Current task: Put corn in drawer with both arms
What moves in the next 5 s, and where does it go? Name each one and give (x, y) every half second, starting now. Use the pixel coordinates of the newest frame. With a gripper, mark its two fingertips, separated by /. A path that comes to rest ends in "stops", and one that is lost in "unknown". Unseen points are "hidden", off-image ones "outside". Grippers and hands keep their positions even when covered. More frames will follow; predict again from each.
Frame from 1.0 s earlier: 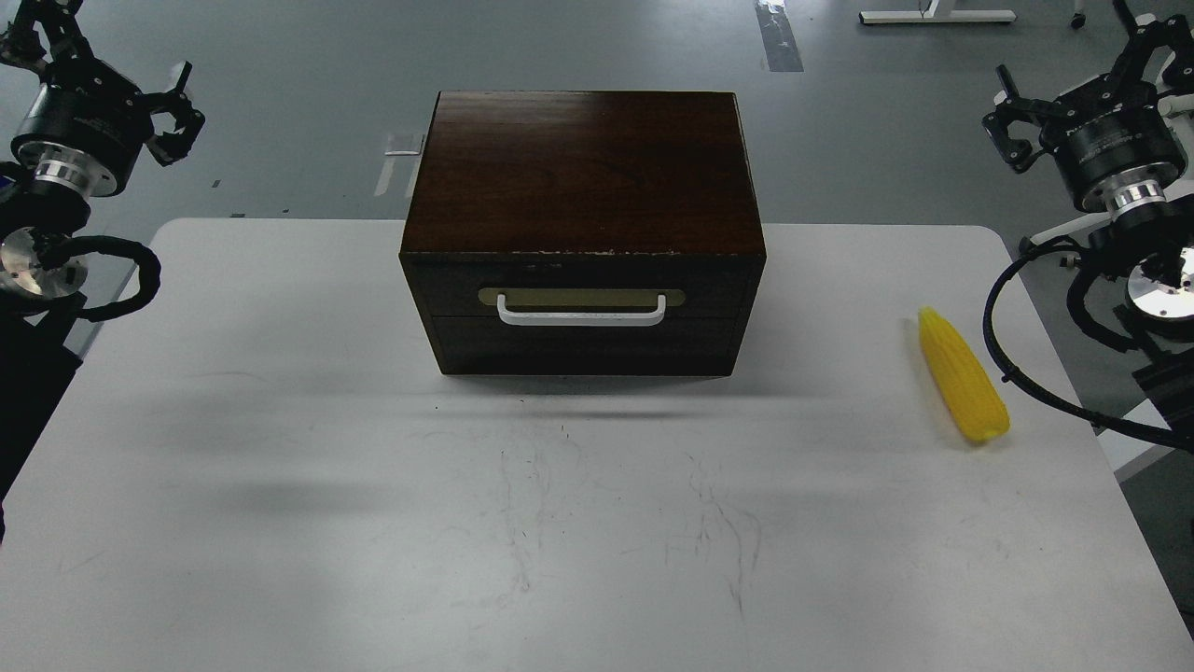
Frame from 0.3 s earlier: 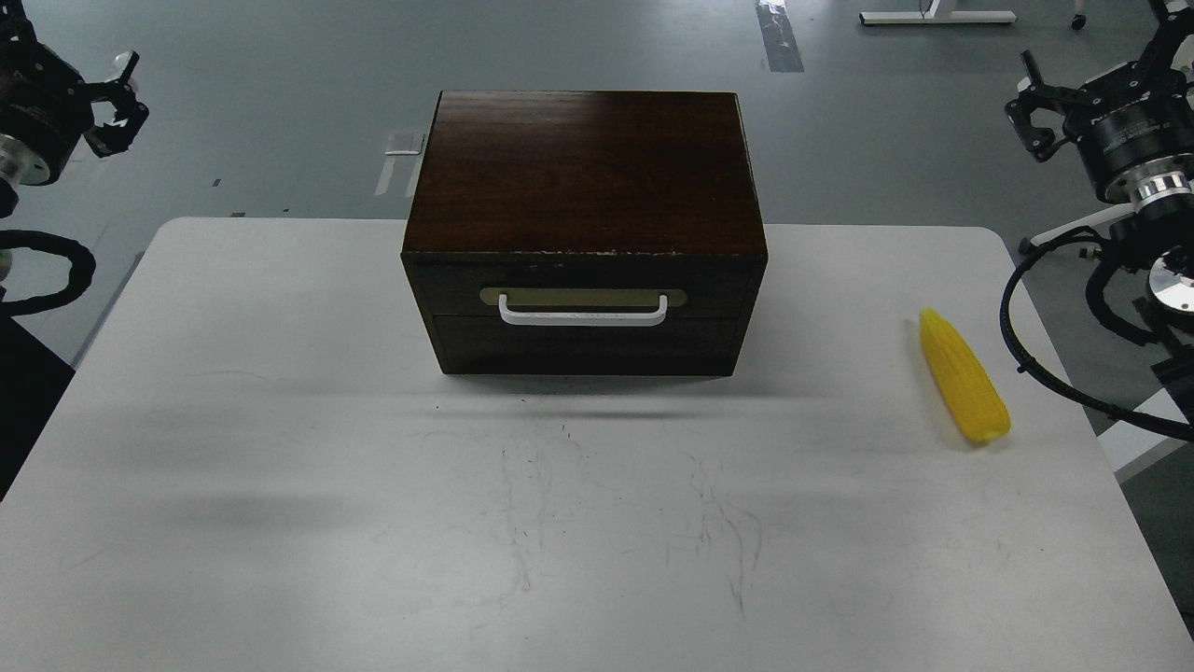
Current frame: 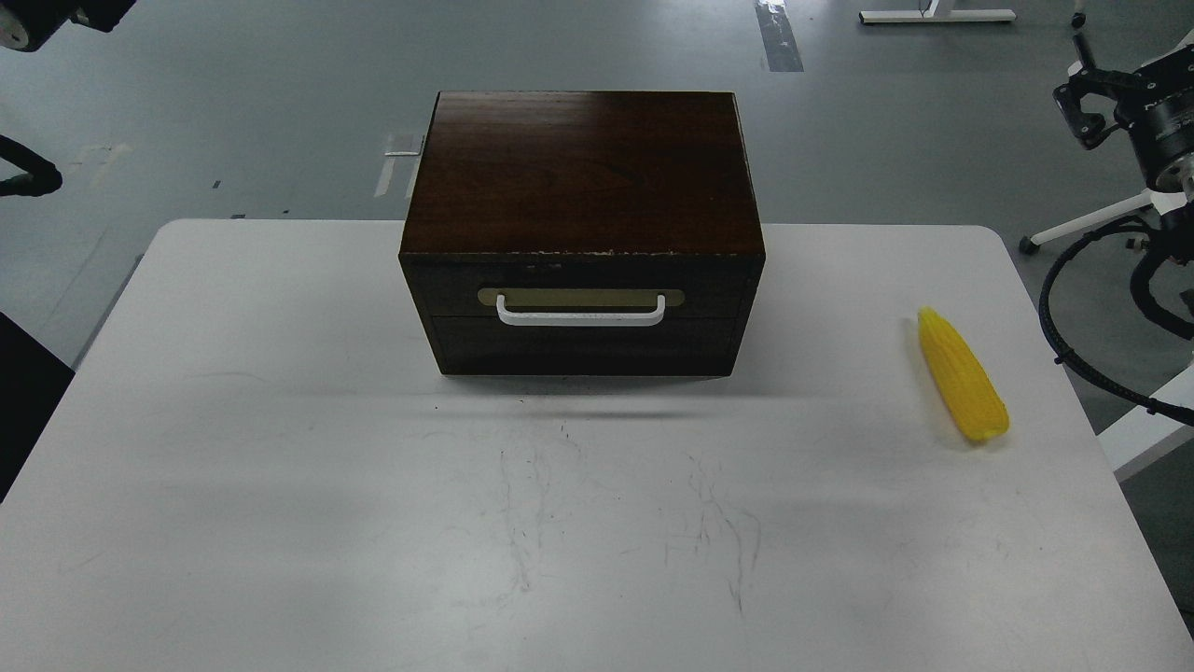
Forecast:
wooden drawer with white handle: (582, 289) (582, 289) (582, 289) (582, 289) (582, 289) (582, 290) (582, 299) (582, 320) (582, 338) stops
robot's left gripper: outside outside (724, 227)/(685, 155) (619, 363)/(615, 287) (586, 373)/(583, 300) (564, 372)/(560, 303) (558, 384)/(558, 336) (579, 424)/(585, 373) (590, 480)/(605, 410) (694, 381)/(670, 290) outside
robot's right gripper: outside/(1085, 35) outside/(1134, 4) outside outside/(1148, 11) outside/(1145, 12) outside/(1147, 15) outside/(1148, 14) outside/(1150, 18) outside/(1153, 21) outside/(1126, 66) outside/(1176, 36)

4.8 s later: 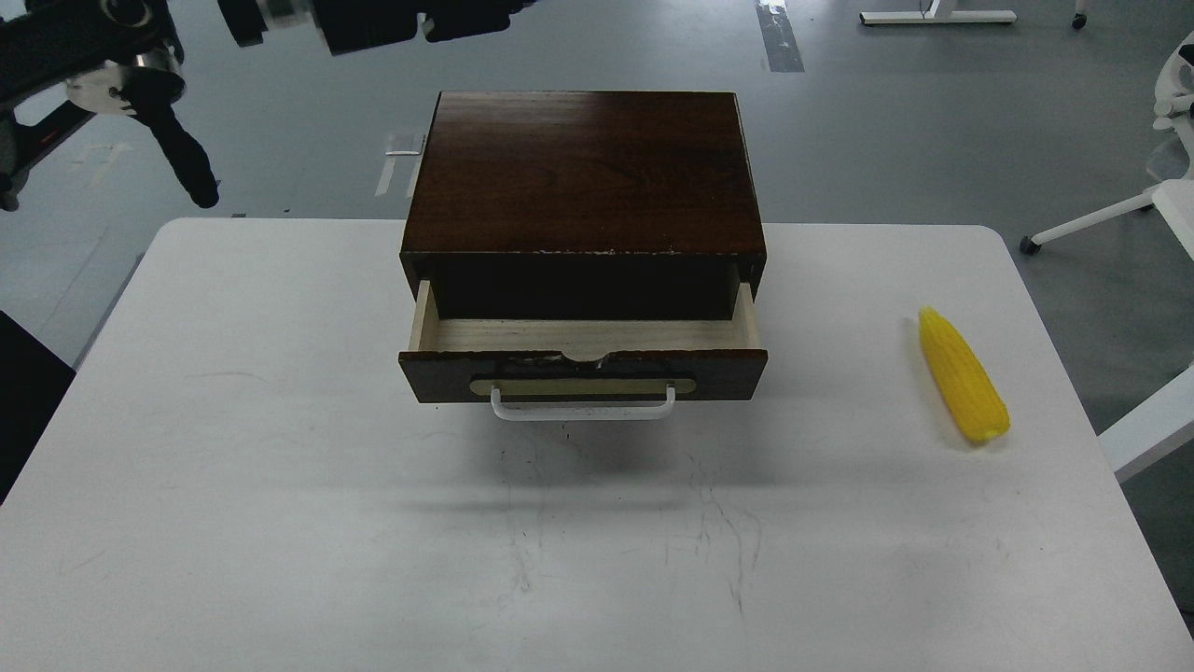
yellow corn cob: (963, 377) (963, 377) (963, 377) (953, 372) (904, 307) (747, 244) (627, 238) (611, 313) (633, 336) stops
robot's right gripper: outside (1002, 115)/(1056, 154) (947, 354)/(1011, 367) (941, 385)/(980, 390) (942, 296)/(947, 296) (785, 116)/(791, 112) (653, 264)/(654, 255) (641, 335)/(639, 300) (641, 357)/(638, 289) (527, 244)/(554, 150) outside

